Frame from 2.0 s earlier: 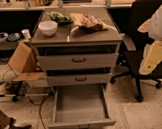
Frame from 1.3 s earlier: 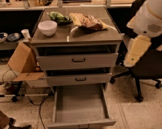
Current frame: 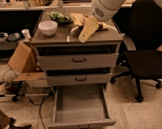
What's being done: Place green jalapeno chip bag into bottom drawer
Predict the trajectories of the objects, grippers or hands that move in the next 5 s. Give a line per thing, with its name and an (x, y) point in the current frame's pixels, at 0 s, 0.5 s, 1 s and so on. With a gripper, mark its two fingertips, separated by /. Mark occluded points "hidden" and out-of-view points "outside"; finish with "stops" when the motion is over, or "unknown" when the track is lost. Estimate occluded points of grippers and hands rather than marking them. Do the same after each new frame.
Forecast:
robot gripper: (81, 41)/(89, 17) (78, 39)/(84, 17) (68, 33)/(71, 15) (51, 26)/(58, 11) (36, 22)/(48, 9) (34, 21)/(48, 9) (33, 20)/(48, 10) (39, 20)/(54, 11) (46, 17)/(62, 11) (48, 15)/(64, 10) (50, 13)/(66, 9)

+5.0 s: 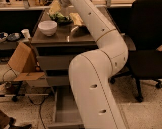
green jalapeno chip bag: (60, 18) (60, 18) (60, 18) (60, 18) (60, 18) (60, 18) (60, 18) (60, 17) (61, 15) (62, 13) (62, 10)
robot gripper: (50, 13)/(66, 9) (48, 11)/(66, 8) (46, 12)/(65, 9) (45, 14)/(65, 11) (44, 16)/(65, 12) (47, 17)/(68, 13) (50, 18)/(71, 13) (54, 17)/(69, 13) (57, 16)/(66, 13) (60, 14)/(65, 11) (60, 10)/(64, 8)

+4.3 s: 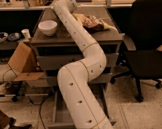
green jalapeno chip bag: (62, 15) (62, 11) (62, 8) (62, 4) (63, 1) hidden hidden hidden hidden hidden (42, 1)
robot gripper: (60, 15)/(65, 13) (60, 12)/(64, 9) (60, 8)/(64, 6) (60, 4)/(64, 2) outside outside outside outside outside outside outside

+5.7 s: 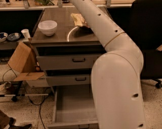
green jalapeno chip bag: (45, 1) hidden (59, 1) (55, 24) (58, 48) (61, 67) (62, 82) (61, 83) (59, 87) (57, 92) (58, 96)
robot gripper: outside outside outside (56, 31)/(57, 26) (59, 46)/(60, 42) (62, 65)/(63, 61) (62, 80)/(63, 77) (61, 81)/(62, 78) (59, 86)/(60, 83) (58, 90)/(59, 87) (58, 94)/(59, 91)

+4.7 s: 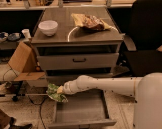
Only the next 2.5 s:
green jalapeno chip bag: (56, 93) (59, 97) (61, 102) (63, 104) (66, 104) (68, 105)
robot gripper: (57, 92)/(58, 89) (59, 96)/(60, 93) (61, 100)/(62, 97) (63, 102)/(64, 100) (65, 103)/(66, 100) (68, 103)/(68, 101)

